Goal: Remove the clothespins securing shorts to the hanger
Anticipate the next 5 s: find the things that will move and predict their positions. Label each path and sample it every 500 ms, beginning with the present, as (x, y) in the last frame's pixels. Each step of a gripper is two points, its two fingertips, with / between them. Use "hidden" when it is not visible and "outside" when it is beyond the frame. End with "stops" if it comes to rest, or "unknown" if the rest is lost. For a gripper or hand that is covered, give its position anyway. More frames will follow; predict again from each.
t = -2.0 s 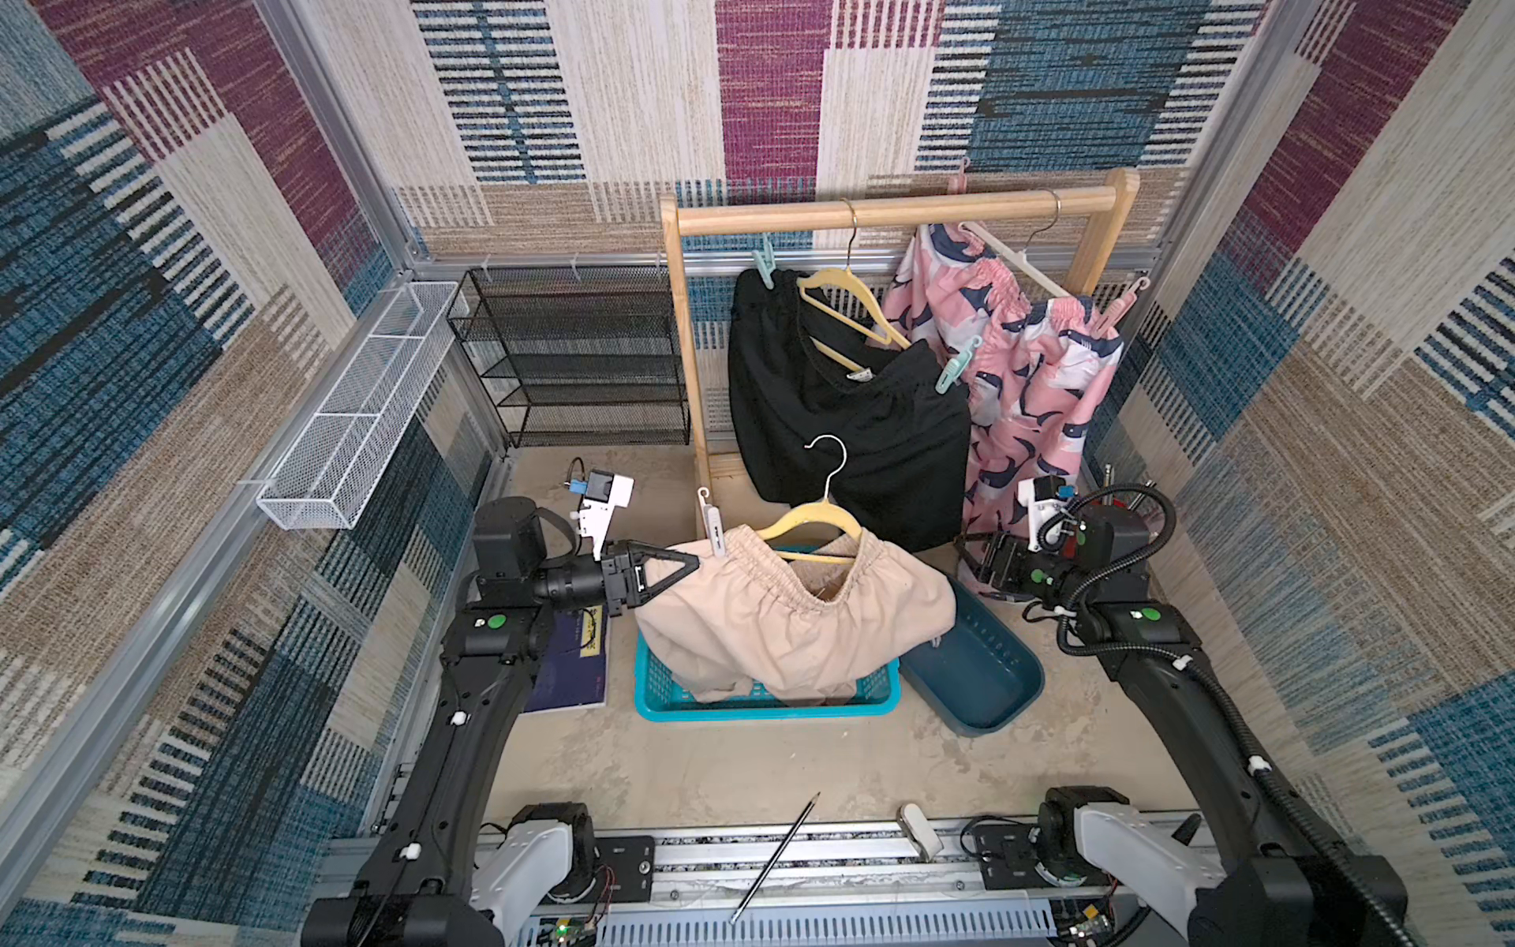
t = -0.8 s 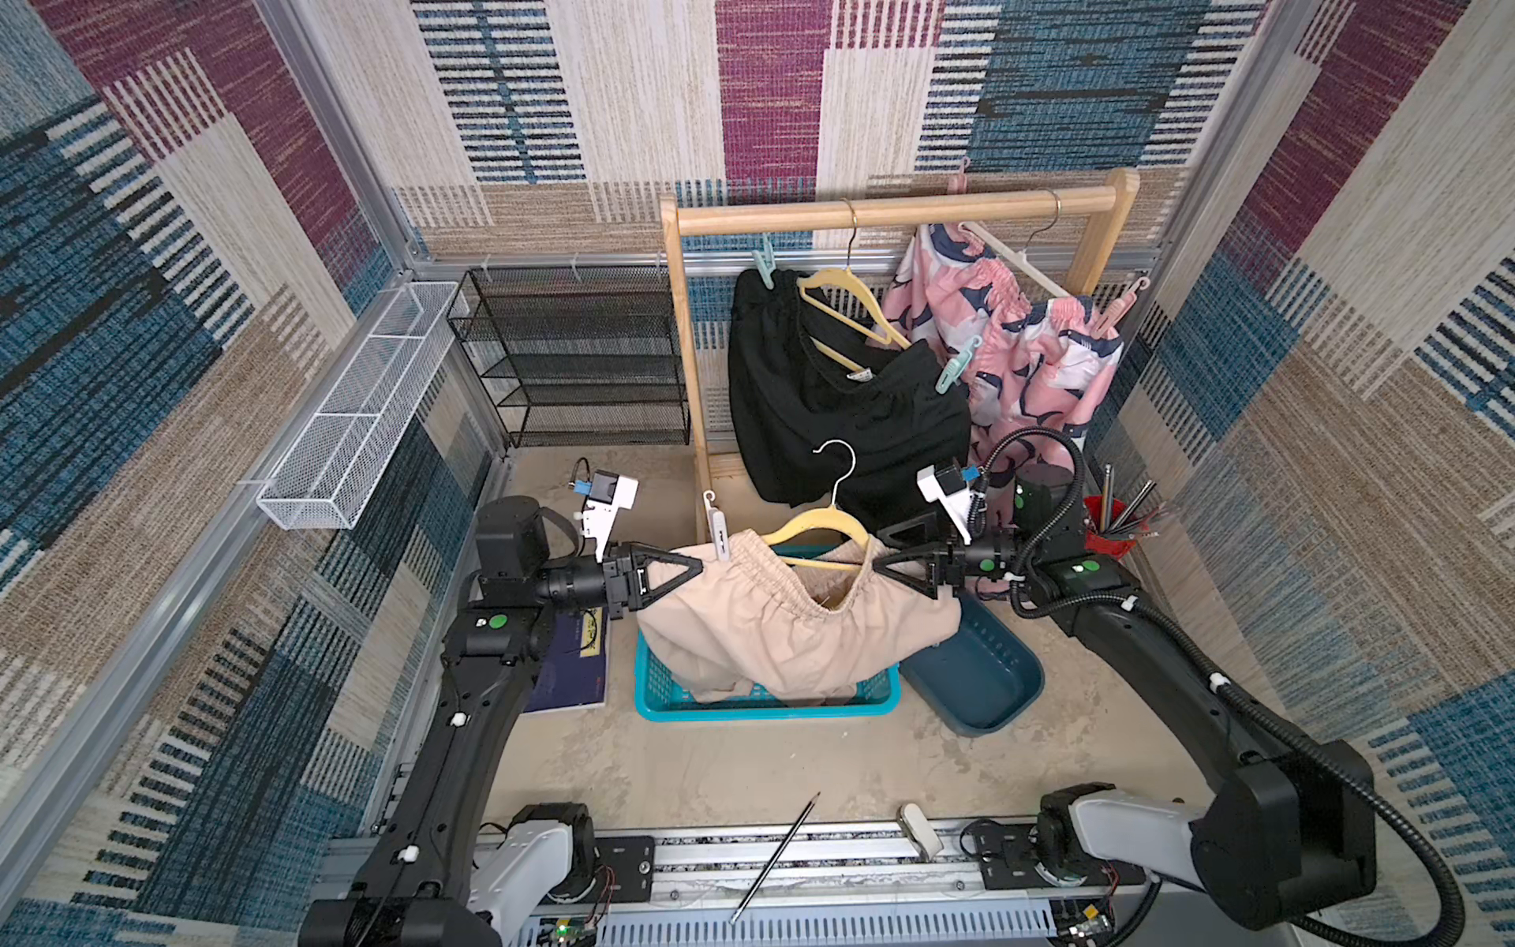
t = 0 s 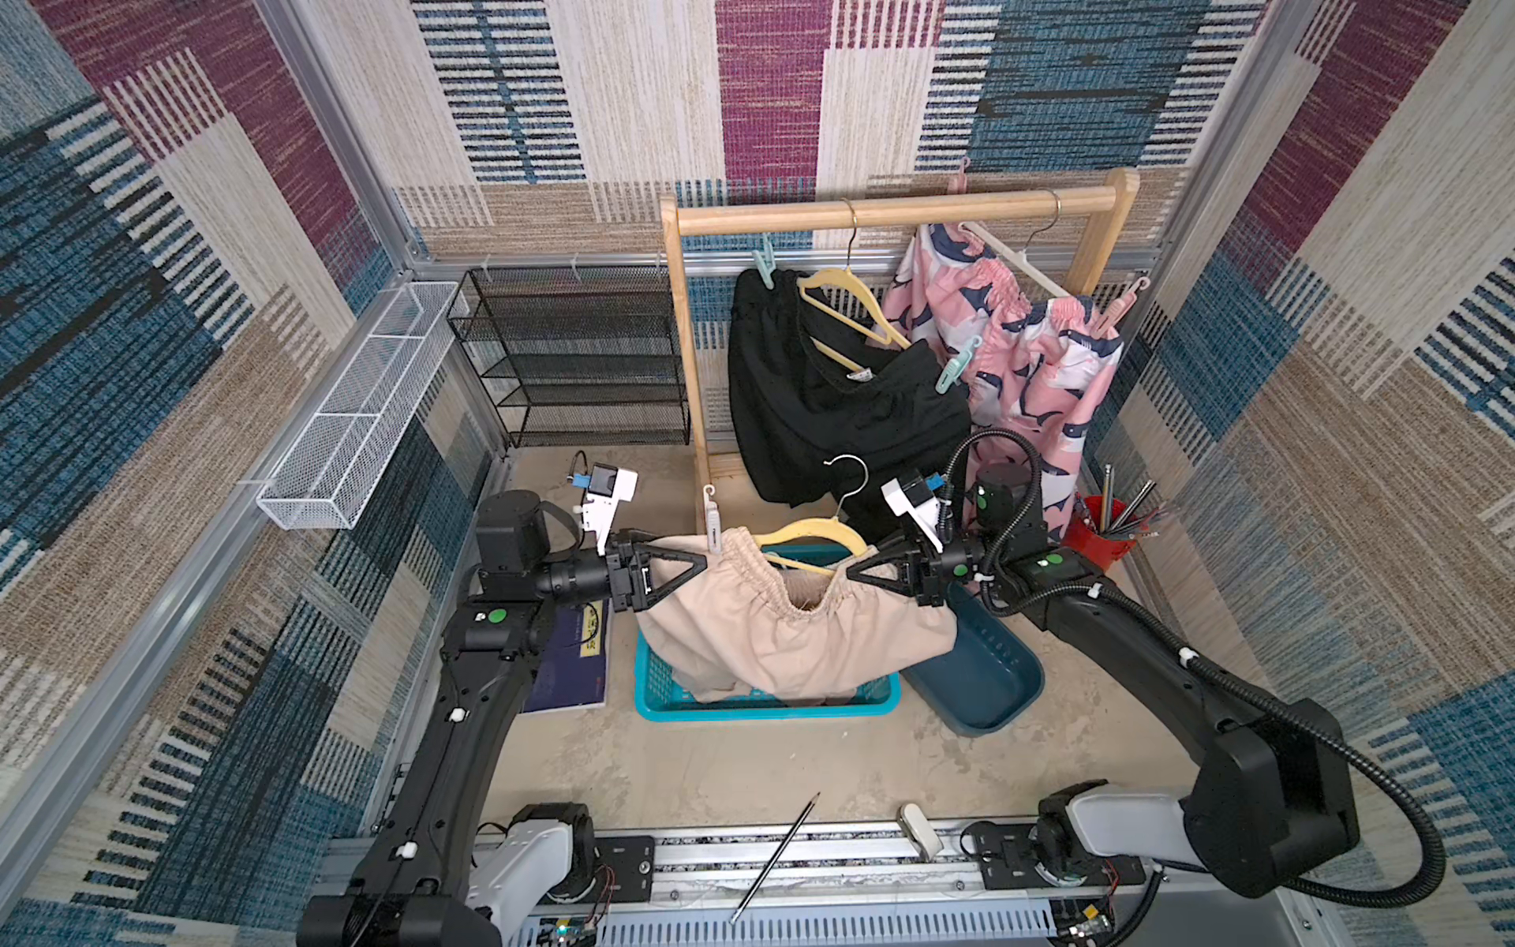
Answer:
yellow hanger: (802, 566) (800, 566) (790, 568) (784, 566) (781, 566) (783, 566) (786, 569) (786, 574) (783, 578) (775, 589) (769, 597)
robot's left gripper: (694, 548)/(704, 562) (686, 493)/(704, 509) (700, 510)/(714, 524) (711, 518)/(720, 528) (710, 519)/(719, 529) (704, 509)/(721, 527) (703, 518)/(717, 529) (709, 525)/(711, 527) (709, 515)/(712, 518) (708, 496)/(711, 498) (705, 501)/(708, 502)
robot's right gripper: (848, 571)/(847, 567) (851, 576)/(851, 572) (839, 575)/(839, 571) (831, 575)/(830, 572) (828, 573)/(828, 570) (829, 575)/(829, 572) (832, 578)/(832, 575) (833, 580)/(832, 577) (828, 584)/(828, 582) (814, 599)/(814, 596) (795, 597)/(798, 593)

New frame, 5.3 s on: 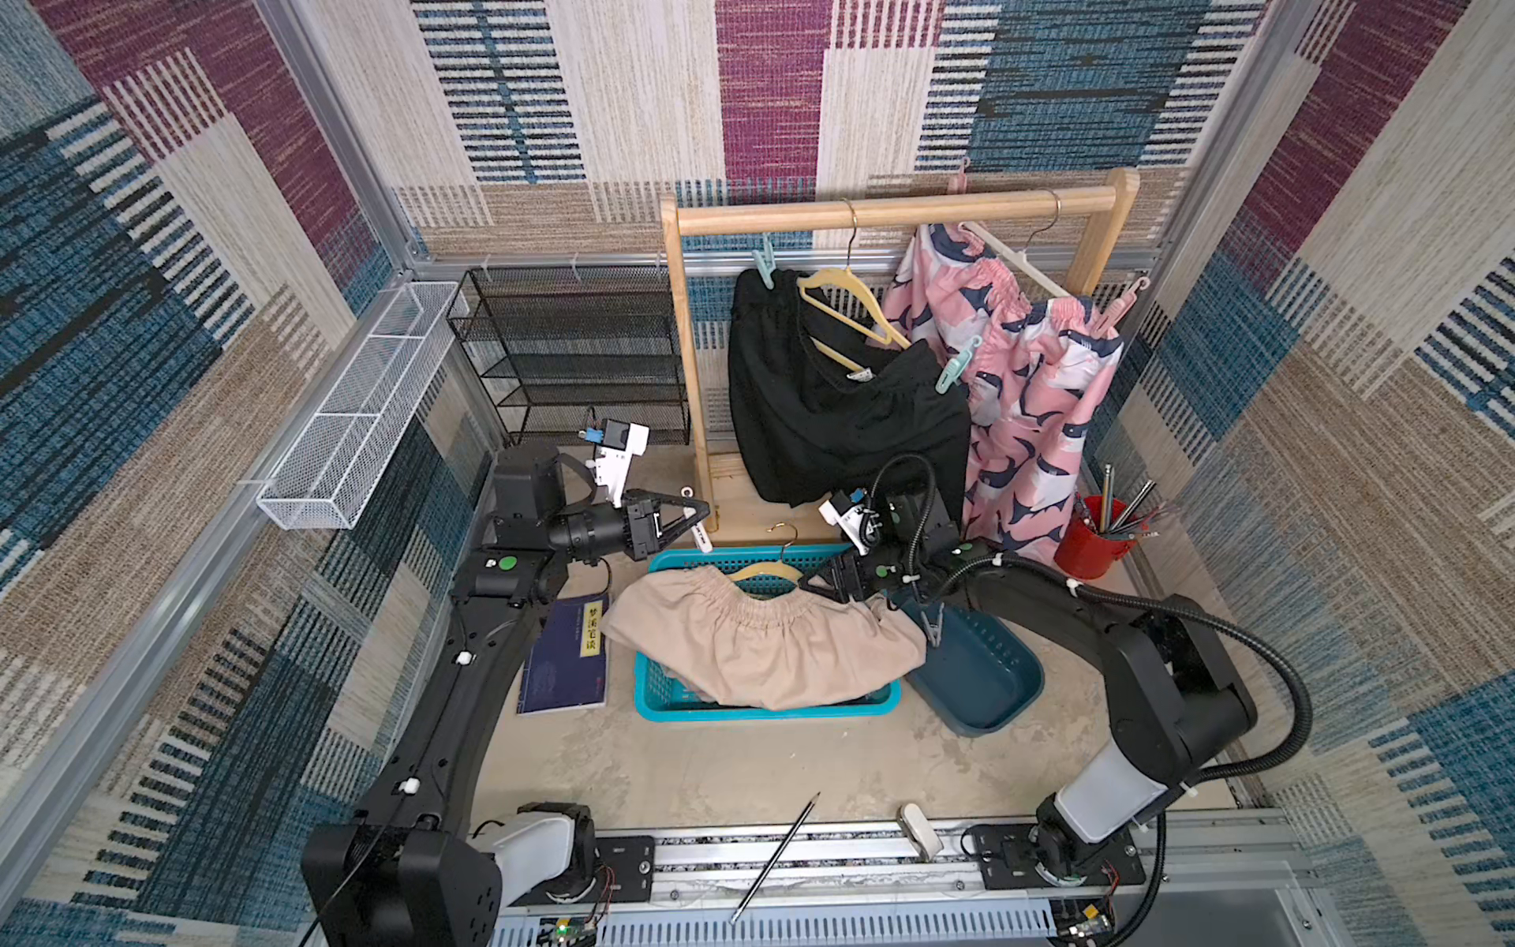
white clothespin: (696, 521) (701, 542) (722, 556) (727, 558) (751, 556) (849, 563) (943, 608) (961, 648) stops
robot's left gripper: (704, 508)/(708, 509) (700, 526)/(704, 523) (720, 537)/(725, 533) (733, 540)/(737, 536) (726, 543)/(753, 520) (686, 526)/(708, 497) (688, 530)/(708, 501) (688, 530)/(708, 501) (682, 526)/(709, 501) (673, 550)/(708, 531) (673, 553)/(709, 536)
robot's right gripper: (800, 584)/(815, 576) (779, 557)/(804, 540) (731, 576)/(754, 553) (722, 566)/(734, 554) (737, 565)/(742, 560) (863, 567)/(870, 565) (939, 617)/(946, 618) (933, 640)/(963, 646) (902, 581)/(932, 581) (816, 563)/(841, 554) (780, 591)/(801, 580)

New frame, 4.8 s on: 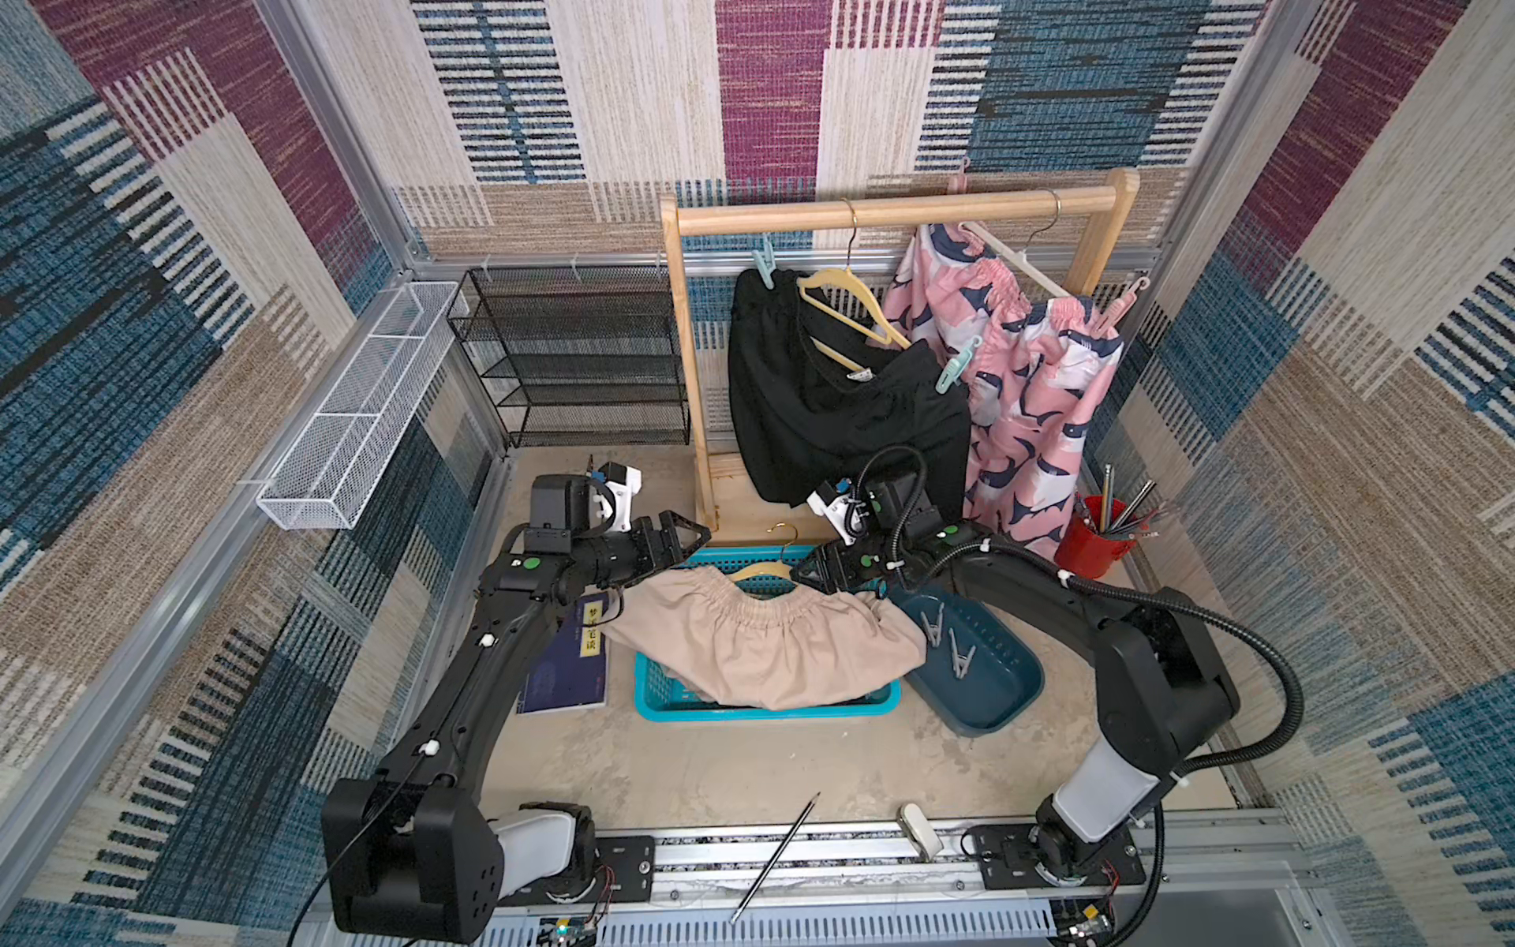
beige shorts: (762, 639) (759, 642) (767, 639) (780, 634) (783, 636) (782, 633) (776, 627) (781, 625) (790, 619) (795, 619) (809, 620)
yellow hanger: (765, 601) (761, 601) (763, 588) (766, 571) (766, 573) (770, 575) (775, 580) (787, 579) (806, 567) (810, 558) (806, 541)
robot's left gripper: (672, 552)/(708, 534) (674, 553)/(710, 535) (677, 553)/(712, 535) (674, 569)/(718, 553) (701, 579)/(735, 564) (710, 562)/(713, 560) (663, 536)/(666, 535) (658, 552)/(661, 551) (661, 542)/(663, 541) (668, 545)/(670, 544) (711, 581)/(713, 580)
robot's right gripper: (792, 576)/(815, 565) (772, 596)/(789, 587) (778, 578)/(782, 575) (780, 554)/(782, 553) (775, 561)/(777, 559) (779, 563)/(781, 561) (792, 581)/(794, 578) (804, 571)/(806, 568) (827, 557)/(829, 554) (837, 549)/(838, 546) (836, 512)/(838, 509)

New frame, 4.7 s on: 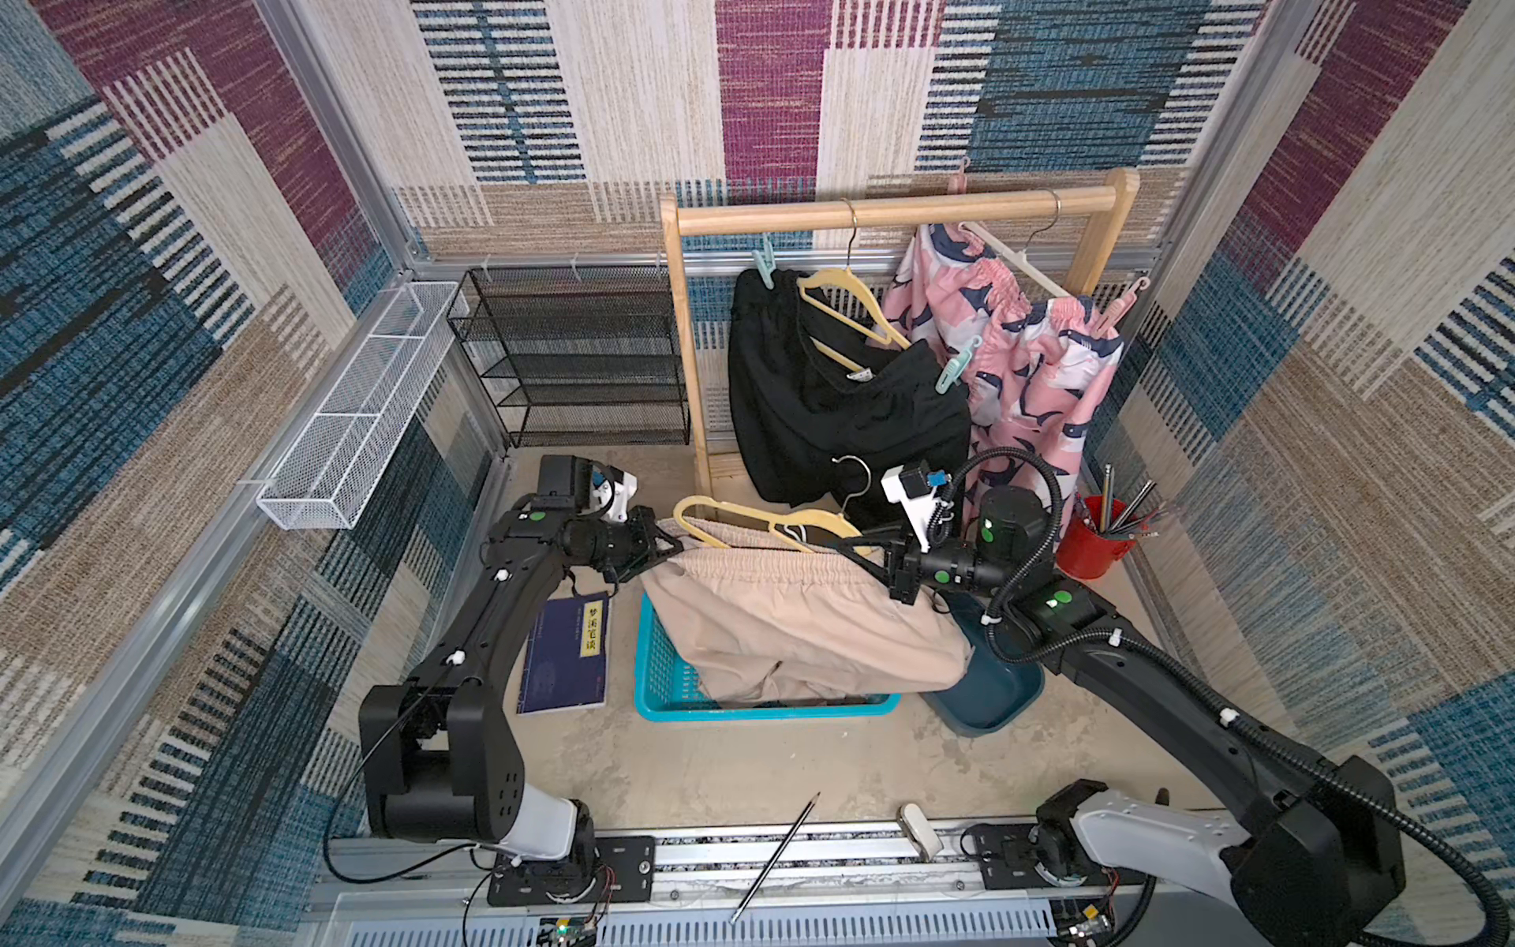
yellow hanger: (812, 554) (800, 530) (791, 548) (785, 559) (785, 556) (787, 556) (783, 568) (779, 580) (776, 582) (756, 576) (738, 572)
robot's left gripper: (678, 549)/(680, 547) (721, 619)/(723, 618) (735, 652)/(737, 651) (691, 605)/(740, 584) (625, 562)/(663, 533) (612, 515)/(655, 505) (682, 536)/(720, 553) (708, 573)/(733, 590) (724, 588)/(726, 590) (703, 577)/(706, 579) (695, 584)/(698, 585)
robot's right gripper: (839, 543)/(841, 541) (823, 513)/(825, 511) (795, 546)/(797, 544) (799, 542)/(802, 540) (799, 540)/(801, 538) (807, 543)/(808, 541) (798, 556)/(798, 554) (794, 562)/(793, 559) (792, 559)/(792, 557) (819, 547)/(831, 527) (838, 569)/(868, 551)

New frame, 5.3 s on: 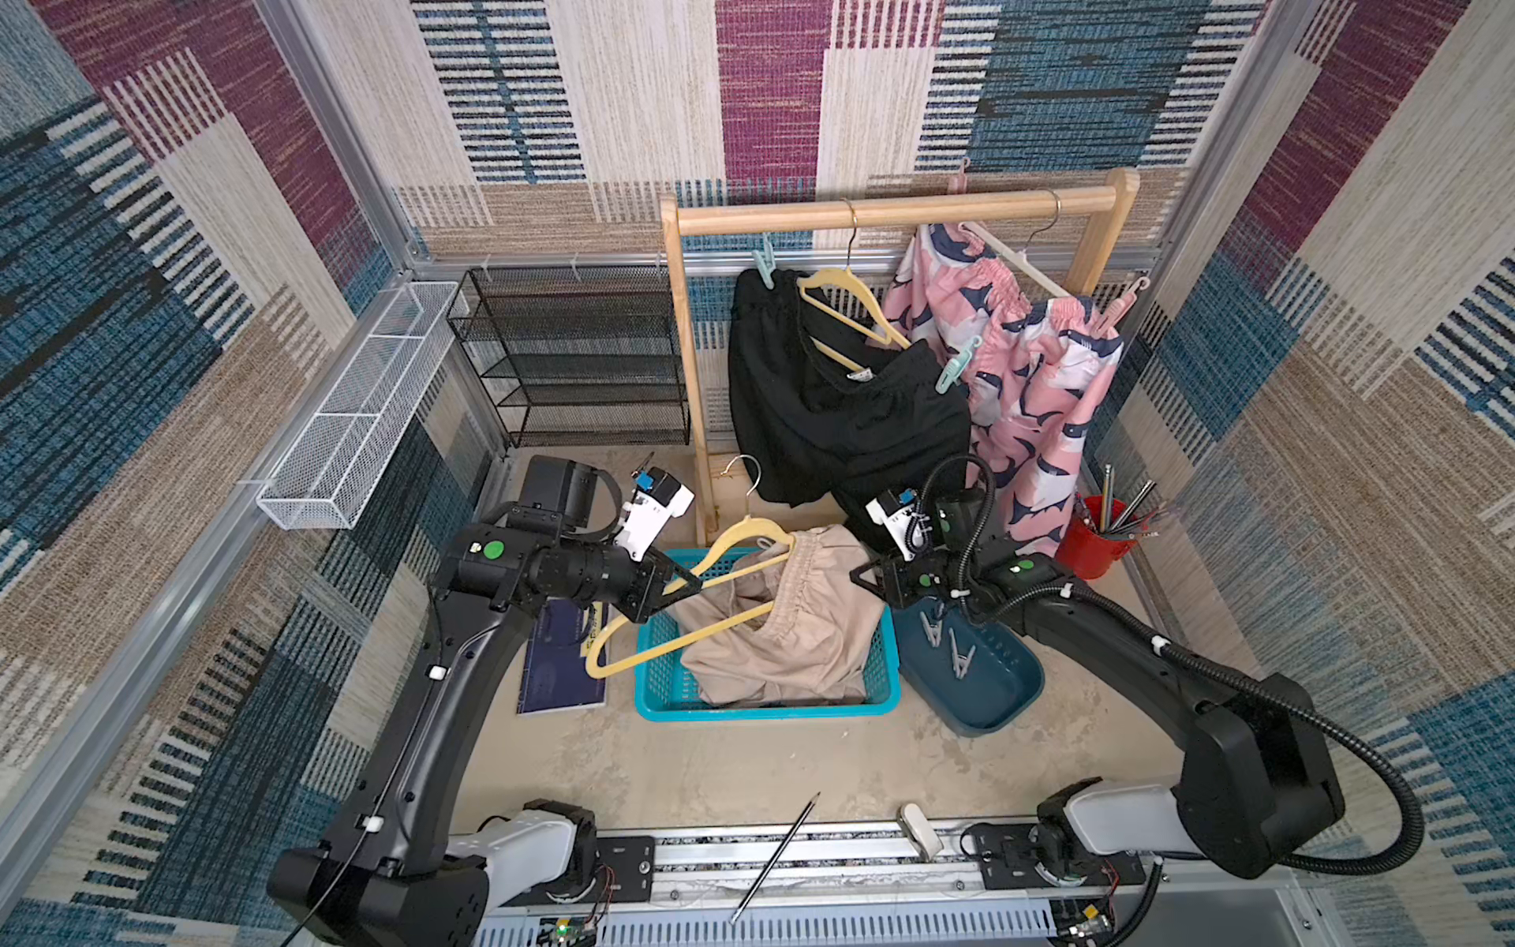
yellow hanger: (736, 573) (716, 563) (690, 548) (681, 533) (681, 525) (686, 523) (686, 525) (686, 526) (711, 531) (759, 552) (779, 563)
robot's left gripper: (697, 585)/(699, 586) (686, 577)/(689, 578) (653, 550)/(656, 552) (651, 535)/(655, 536) (657, 533)/(661, 534) (664, 528)/(668, 529) (660, 531)/(664, 532) (665, 532)/(668, 533) (678, 534)/(681, 535) (713, 565)/(715, 567) (722, 575)/(724, 577)
robot's right gripper: (851, 576)/(858, 573) (890, 571)/(891, 571) (889, 588)/(890, 588) (795, 623)/(795, 623) (780, 657)/(781, 657) (773, 607)/(794, 594) (758, 592)/(779, 578) (768, 633)/(789, 619) (824, 589)/(853, 575) (901, 544)/(917, 531) (930, 548)/(939, 530)

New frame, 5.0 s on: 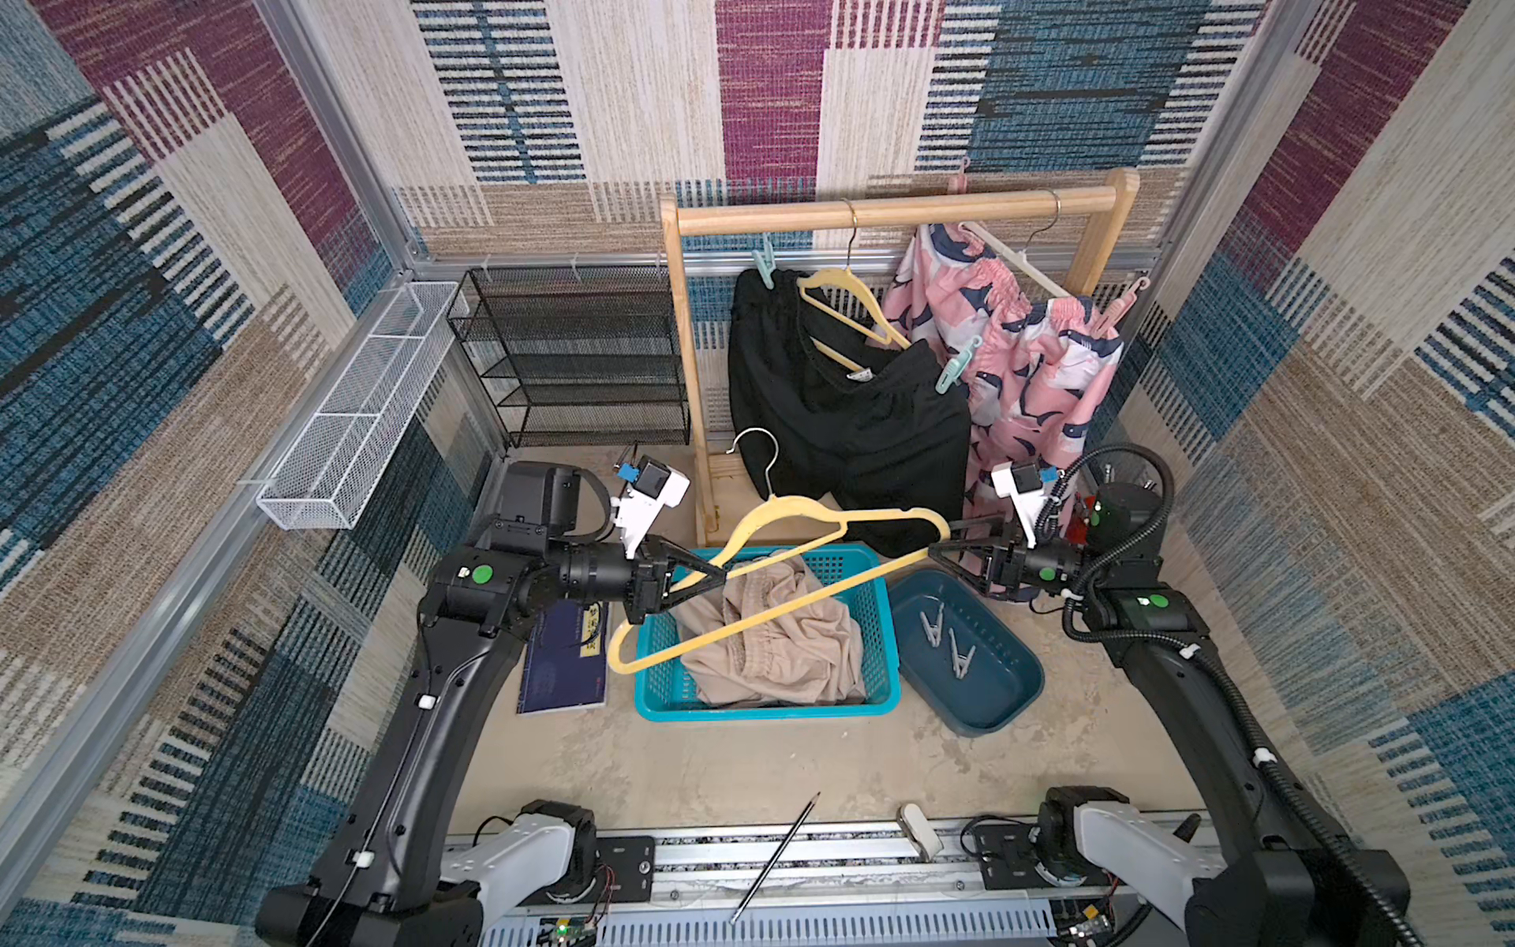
yellow hanger: (779, 563) (784, 563) (786, 545) (809, 480) (841, 429) (846, 350) (836, 308) (786, 336) (769, 339) stops
robot's left gripper: (722, 575)/(724, 577) (726, 577)/(727, 579) (714, 552)/(734, 570) (643, 505)/(698, 517) (588, 500)/(652, 497) (585, 503)/(649, 499) (587, 510)/(649, 506) (589, 514)/(649, 509) (596, 515)/(653, 509) stops
robot's right gripper: (930, 548)/(939, 530) (930, 543)/(930, 537) (938, 538)/(938, 536) (966, 502)/(967, 501) (970, 456)/(972, 455) (979, 372)/(980, 371) (946, 330)/(948, 329) (895, 355)/(897, 354) (876, 413)/(884, 409) (874, 441)/(884, 436) (872, 455)/(901, 441)

